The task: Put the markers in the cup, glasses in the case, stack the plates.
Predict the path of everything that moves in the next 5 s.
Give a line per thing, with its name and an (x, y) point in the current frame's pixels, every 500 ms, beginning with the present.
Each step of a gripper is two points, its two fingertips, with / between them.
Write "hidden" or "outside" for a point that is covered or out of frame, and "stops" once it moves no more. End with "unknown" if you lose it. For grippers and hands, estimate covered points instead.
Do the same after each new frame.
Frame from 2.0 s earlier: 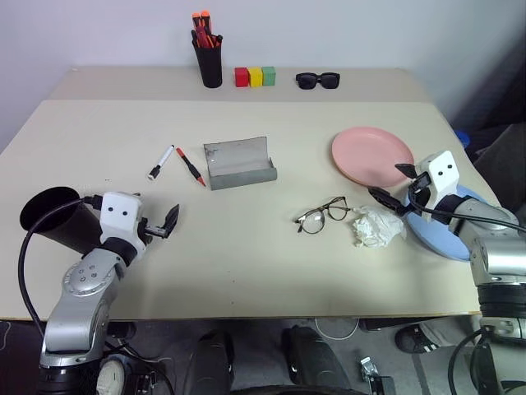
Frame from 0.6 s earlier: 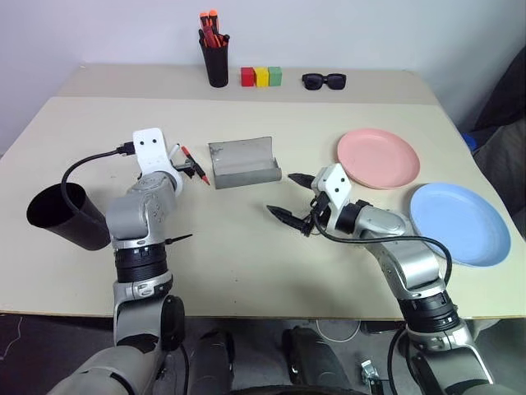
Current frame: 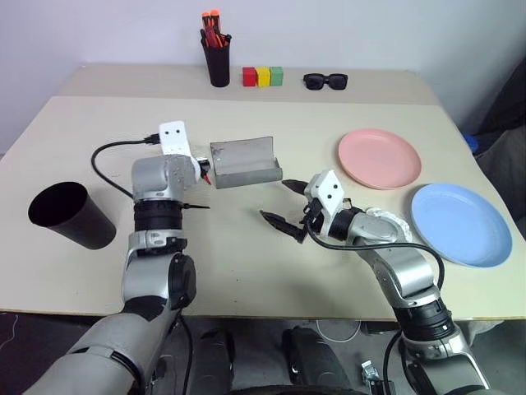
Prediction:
red and black marker: (195, 165) (195, 165) (122, 57) (7, 106) (13, 153) (29, 175) (76, 202) (72, 203) (76, 202) (76, 202) hidden
white marker with black cap: hidden hidden (168, 160) (168, 160) (168, 160) (168, 160) (168, 160) (168, 160) (168, 160) hidden (8, 114)
left gripper: (176, 164)/(207, 164) (189, 167)/(197, 165) (121, 63)/(128, 62) (5, 101)/(15, 100) (11, 154)/(22, 151) (14, 173)/(29, 168) (23, 173)/(53, 164) (115, 159)/(147, 155) (154, 164)/(173, 165) (117, 152)/(126, 151) (6, 118)/(18, 114)
right gripper: (260, 211)/(281, 182) (260, 212)/(281, 182) (257, 214)/(279, 183) (234, 211)/(253, 177) (214, 220)/(229, 182) (213, 217)/(230, 180) (215, 212)/(234, 177) (226, 190)/(247, 163) (233, 192)/(255, 166) (235, 206)/(254, 177) (228, 225)/(242, 188)

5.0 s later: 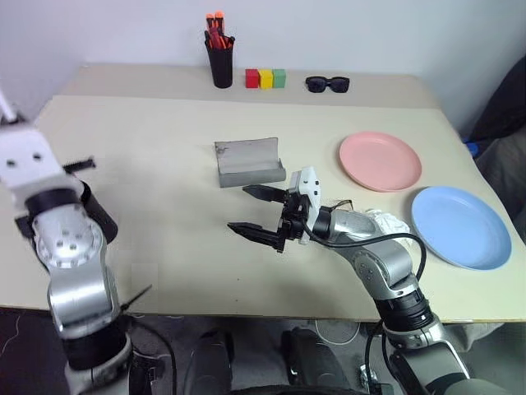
white marker with black cap: (8, 114) (14, 156) (28, 164) hidden hidden hidden hidden hidden hidden hidden hidden
gray glasses case: (246, 163) (246, 163) (246, 163) (246, 163) (246, 163) (246, 163) (247, 164) (250, 188) (246, 198) (244, 204) (244, 204)
left gripper: (6, 118)/(18, 114) (16, 170)/(27, 166) (31, 179)/(42, 174) (15, 183)/(52, 173) (74, 172)/(110, 169) (228, 146)/(251, 164) (238, 173)/(254, 192) (243, 202)/(247, 211) (242, 202)/(245, 218) (238, 206)/(242, 226) (230, 234)/(240, 253)
right gripper: (228, 225)/(242, 188) (218, 225)/(232, 188) (216, 225)/(230, 188) (216, 224)/(230, 187) (241, 222)/(255, 185) (302, 218)/(315, 180) (316, 244)/(329, 206) (315, 243)/(328, 205) (321, 230)/(329, 192) (324, 222)/(326, 183) (330, 224)/(323, 187)

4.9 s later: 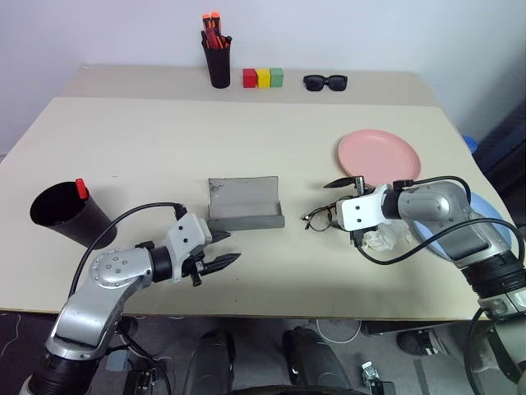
gray glasses case: (244, 204) (244, 204) (244, 204) (238, 206) (238, 206) (238, 206) (238, 206) (244, 206) (244, 210) (245, 222) (246, 225)
round-framed eyeglasses: (330, 214) (329, 211) (325, 210) (301, 201) (234, 195) (238, 201) (237, 205) (243, 205) (241, 208) hidden hidden
left gripper: (231, 235)/(241, 253) (226, 232)/(238, 250) (224, 233)/(237, 251) (216, 229)/(229, 247) (190, 229)/(205, 244) (181, 232)/(197, 246) (186, 224)/(196, 231) (214, 157)/(217, 161) (225, 169)/(227, 172) (230, 202)/(232, 205) (238, 189)/(239, 192)
right gripper: (330, 223)/(323, 187) (331, 225)/(324, 190) (324, 211)/(321, 204) (302, 198)/(300, 192) (238, 192)/(238, 186) (242, 199)/(242, 192) (240, 209)/(240, 177) (283, 225)/(291, 189) (304, 235)/(318, 201) (308, 228)/(324, 196) (341, 195)/(359, 172)

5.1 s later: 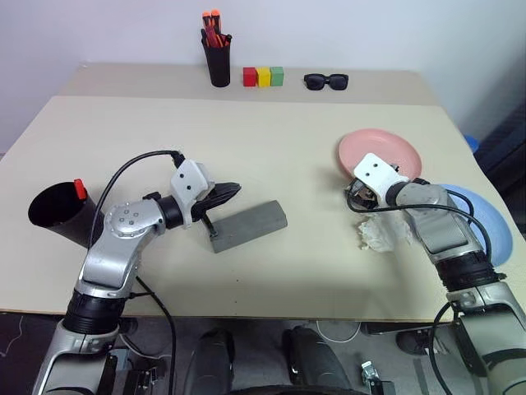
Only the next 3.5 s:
pink plate: (378, 158) (384, 155) (419, 147) (458, 212) (456, 218) stops
crumpled white tissue: (383, 228) (383, 228) (387, 231) (377, 226) (381, 222) (400, 199) (438, 182) (448, 196)
left gripper: (239, 184)/(241, 188) (234, 188)/(236, 191) (236, 185)/(238, 189) (251, 187)/(252, 191) (250, 193)/(251, 196) (249, 193)/(250, 196) (244, 191)/(245, 194) (225, 184)/(228, 187)
right gripper: (349, 188)/(367, 167) (359, 179)/(365, 170) (396, 178)/(401, 171) (430, 232)/(437, 220) (388, 235)/(405, 204) (398, 211)/(410, 193) (424, 192)/(439, 179) (410, 200)/(448, 174)

